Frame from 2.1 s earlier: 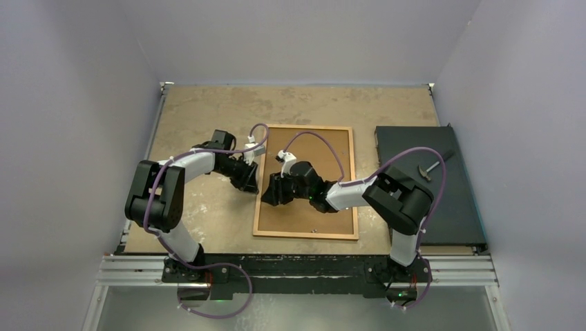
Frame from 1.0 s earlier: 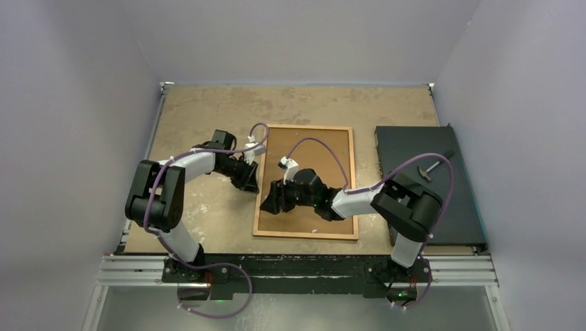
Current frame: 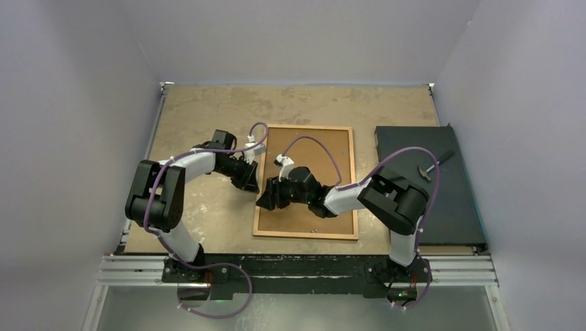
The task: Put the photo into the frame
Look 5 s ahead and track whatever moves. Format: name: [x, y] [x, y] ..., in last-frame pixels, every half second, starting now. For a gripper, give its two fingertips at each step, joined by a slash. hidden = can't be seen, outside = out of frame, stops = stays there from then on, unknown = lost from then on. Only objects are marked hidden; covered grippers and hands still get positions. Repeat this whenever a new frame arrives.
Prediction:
robot's left gripper: [257, 190]/[259, 191] [257, 190]/[258, 191] [257, 190]/[258, 191] [258, 190]/[258, 190] [258, 190]/[258, 190] [249, 163]/[253, 165] [256, 163]/[259, 164] stops
robot's right gripper: [256, 203]/[265, 199] [254, 201]/[262, 198] [258, 201]/[266, 197] [255, 201]/[263, 198] [253, 201]/[261, 198] [261, 173]/[273, 169] [268, 154]/[278, 151] [261, 153]/[271, 150] stops

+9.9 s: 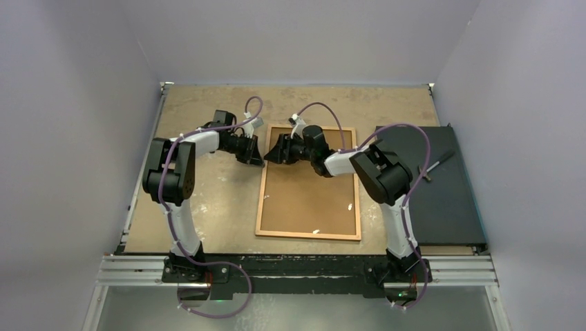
robot's left gripper: [264, 164]/[265, 165] [264, 164]/[265, 165] [264, 164]/[265, 165] [264, 164]/[265, 165] [253, 162]/[255, 163] [250, 175]/[252, 176] [251, 181]/[253, 184] [253, 187]/[253, 189] [259, 206]/[260, 208] [243, 170]/[245, 174] [190, 107]/[213, 121]
robot's right gripper: [265, 157]/[274, 156] [265, 156]/[273, 155] [263, 156]/[270, 155] [261, 156]/[269, 156] [263, 146]/[274, 146] [294, 136]/[313, 139] [339, 130]/[360, 138] [320, 125]/[339, 131] [266, 118]/[285, 119] [270, 113]/[290, 113] [278, 116]/[300, 117]

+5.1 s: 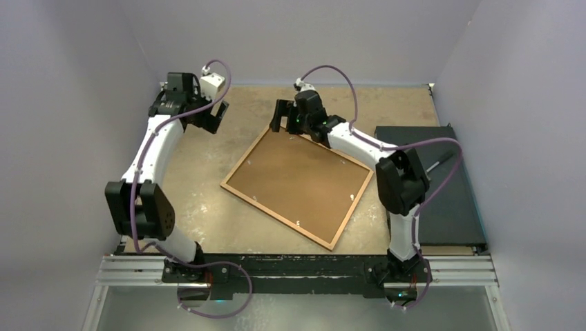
robot's left gripper: [195, 112]/[219, 125] [215, 137]/[231, 145] [230, 157]/[234, 159] [233, 166]/[234, 167] [233, 171]/[234, 172] [230, 163]/[235, 166] [235, 169]/[237, 170] stops
robot's right gripper: [274, 123]/[296, 125] [259, 139]/[281, 138] [250, 159]/[268, 156] [244, 166]/[259, 165] [238, 165]/[252, 165] [238, 167]/[251, 166] [240, 169]/[251, 168] [239, 170]/[251, 170] [240, 169]/[251, 169] [244, 163]/[256, 162] [239, 167]/[249, 166]

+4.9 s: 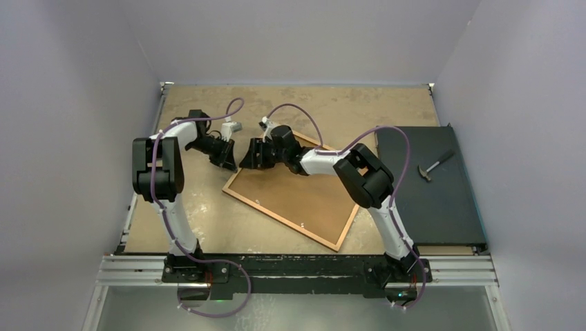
wooden picture frame: [301, 184] [301, 184] [301, 184] [301, 184] [301, 184] [301, 184] [295, 176] [285, 167] [277, 166] [276, 169] [276, 170]
robot's left gripper: [236, 171]/[237, 171] [236, 171]/[237, 171] [236, 171]/[237, 171] [236, 171]/[237, 171] [233, 163]/[236, 165] [228, 161]/[231, 163] [226, 172]/[227, 173] [218, 185]/[219, 186] [231, 211]/[232, 214] [241, 180]/[245, 192] [207, 137]/[214, 141]
robot's right gripper: [240, 166]/[251, 165] [237, 168]/[247, 167] [236, 167]/[247, 166] [234, 165]/[246, 165] [285, 134]/[305, 138] [343, 182]/[364, 194] [333, 178]/[353, 189] [314, 138]/[335, 145] [296, 120]/[315, 125] [297, 123]/[317, 128] [310, 109]/[331, 116]

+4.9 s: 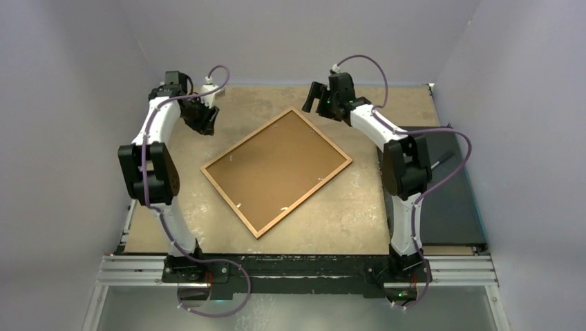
wooden picture frame: [276, 170] [276, 170] [281, 175] [288, 182] stops
robot's left gripper: [206, 128]/[214, 133] [211, 151]/[215, 153] [216, 165]/[219, 167] [218, 174]/[223, 177] [222, 180]/[225, 183] [225, 185]/[227, 187] stops
robot's right gripper: [305, 109]/[325, 115] [319, 145]/[340, 153] [308, 188]/[328, 196] [292, 180]/[312, 184] [244, 185]/[262, 182] [237, 185]/[254, 182] [232, 183]/[246, 181] [230, 186]/[243, 183] [228, 185]/[241, 183] stops

